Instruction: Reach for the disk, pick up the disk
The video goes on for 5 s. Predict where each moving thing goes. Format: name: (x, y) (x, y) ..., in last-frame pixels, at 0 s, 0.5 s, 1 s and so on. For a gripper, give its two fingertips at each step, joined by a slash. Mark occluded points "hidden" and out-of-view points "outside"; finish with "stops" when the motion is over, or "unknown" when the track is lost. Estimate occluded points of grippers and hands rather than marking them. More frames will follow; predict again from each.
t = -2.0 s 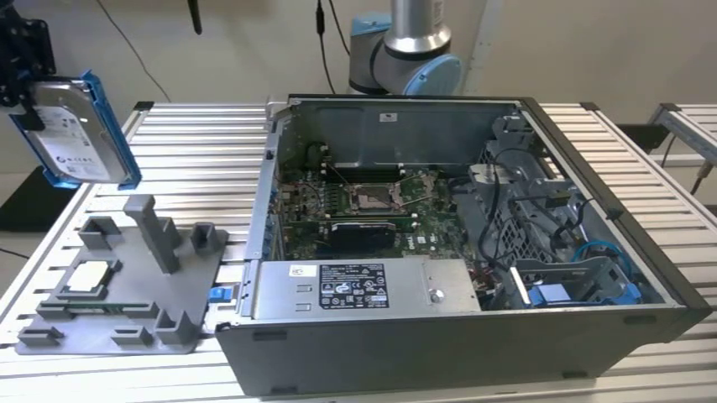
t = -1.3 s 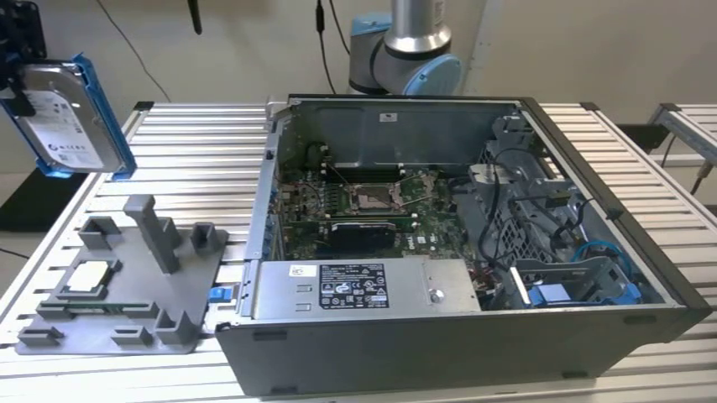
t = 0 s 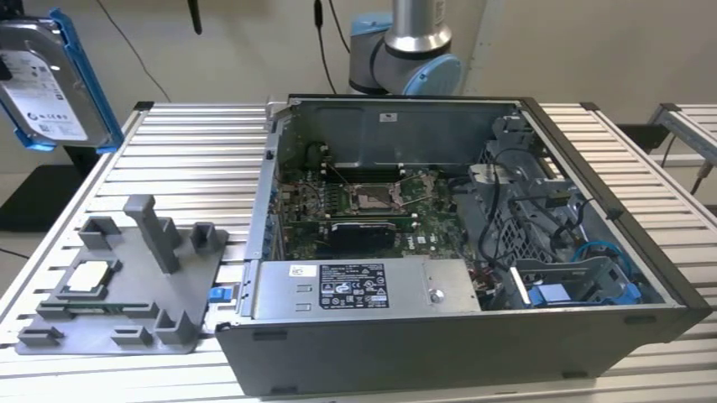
hard disk in blue caddy: (48, 84) (38, 64) (32, 53) (29, 48) (38, 48) (49, 48) (62, 48) (69, 48) (77, 49) (85, 49) (92, 49)
gripper: (9, 70)/(9, 70) outside outside outside outside (7, 30)/(7, 30) (20, 30)/(20, 30) (29, 31)/(29, 31) (37, 31)/(37, 31) (45, 31)/(45, 31) (52, 31)/(52, 31)

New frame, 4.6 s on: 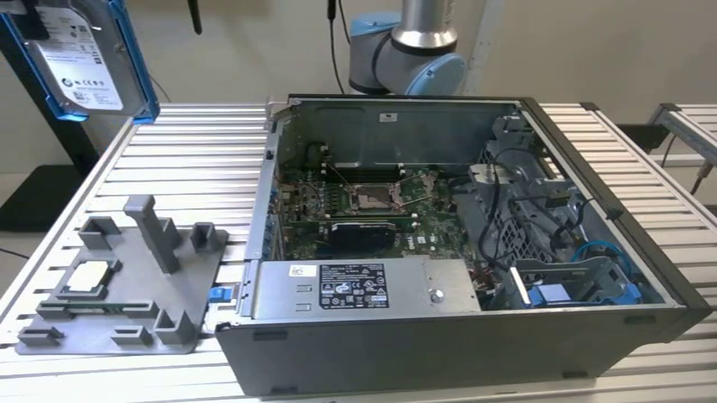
hard disk in blue caddy: (86, 49) (93, 49) (99, 49) (105, 49) (110, 49) (116, 49) (121, 49) (127, 49) (132, 49) (137, 49) (142, 49)
gripper: (47, 31)/(47, 31) (54, 31)/(54, 31) (61, 31)/(61, 31) (68, 31)/(68, 31) (74, 31)/(74, 31) (81, 31)/(81, 31) (87, 31)/(87, 31) (93, 31)/(93, 31) (99, 31)/(99, 31) (105, 31)/(105, 31) (110, 31)/(110, 31)

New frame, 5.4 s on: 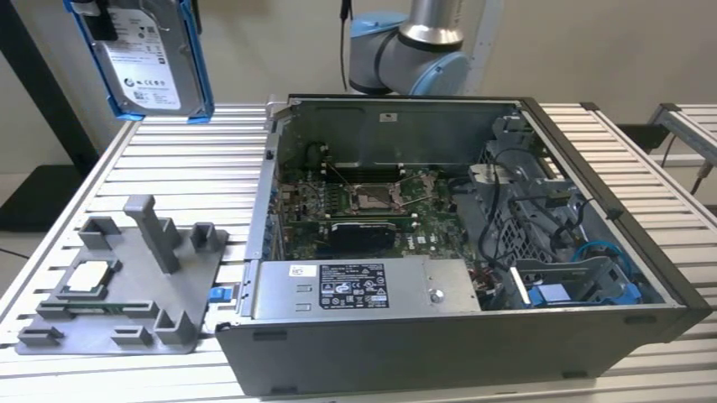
hard disk in blue caddy: (147, 49) (152, 49) (157, 49) (169, 49) (186, 48) (195, 48) (202, 47) (214, 46) (228, 46) (242, 46) (256, 46)
gripper: (114, 31)/(114, 31) (121, 31)/(121, 31) (126, 31)/(126, 31) (141, 31)/(141, 31) (160, 31)/(160, 31) (169, 31)/(169, 31) (179, 30)/(179, 30) (186, 30)/(186, 30) (204, 30)/(204, 30) (220, 30)/(220, 30) (235, 31)/(235, 31)

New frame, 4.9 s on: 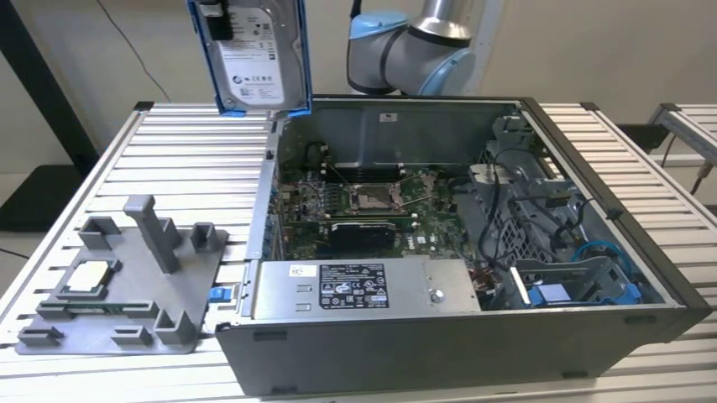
hard disk in blue caddy: (253, 46) (268, 46) (279, 46) (293, 46) (305, 46) (317, 46) (326, 46) (336, 46) (347, 46) (358, 46) (369, 46)
gripper: (232, 31)/(232, 31) (245, 31)/(245, 31) (258, 31)/(258, 31) (271, 31)/(271, 31) (283, 31)/(283, 31) (295, 31)/(295, 31) (306, 31)/(306, 31) (317, 32)/(317, 32) (328, 32)/(328, 32) (338, 32)/(338, 32) (348, 32)/(348, 32)

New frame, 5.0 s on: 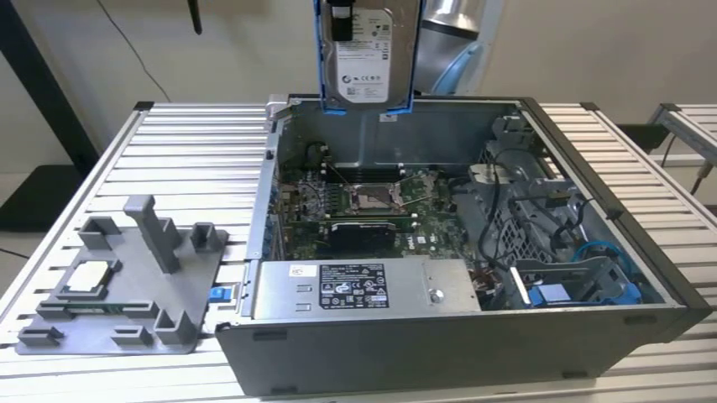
hard disk in blue caddy: (369, 46) (379, 46) (392, 46) (407, 46) (420, 46) (432, 46) (443, 46) (454, 46) (460, 46) (467, 46) (481, 46)
gripper: (348, 32)/(348, 32) (359, 32)/(359, 32) (372, 32)/(372, 32) (387, 32)/(387, 32) (400, 33)/(400, 33) (412, 33)/(412, 33) (424, 33)/(424, 33) (434, 33)/(434, 33) (440, 33)/(440, 33) (448, 33)/(448, 33) (462, 34)/(462, 34)

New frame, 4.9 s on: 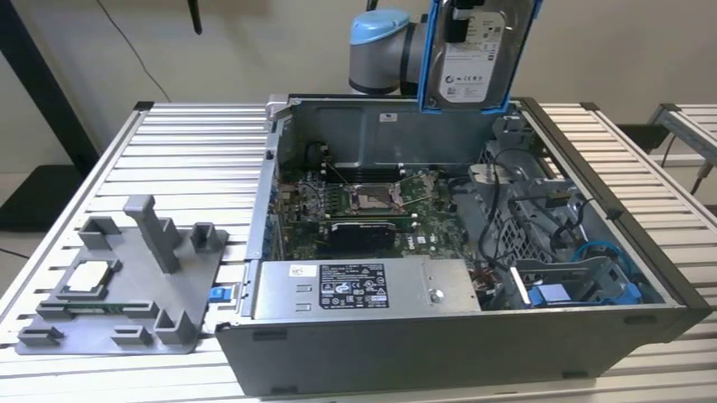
hard disk in blue caddy: (478, 46) (491, 46) (502, 46) (511, 46) (519, 46) (527, 46) (535, 46) (538, 46) stops
gripper: (459, 34)/(459, 34) (473, 34)/(473, 34) (484, 34)/(484, 34) (493, 34)/(493, 34) (502, 34)/(502, 34) (511, 34)/(511, 34) (519, 35)/(519, 35) (526, 35)/(526, 35) stops

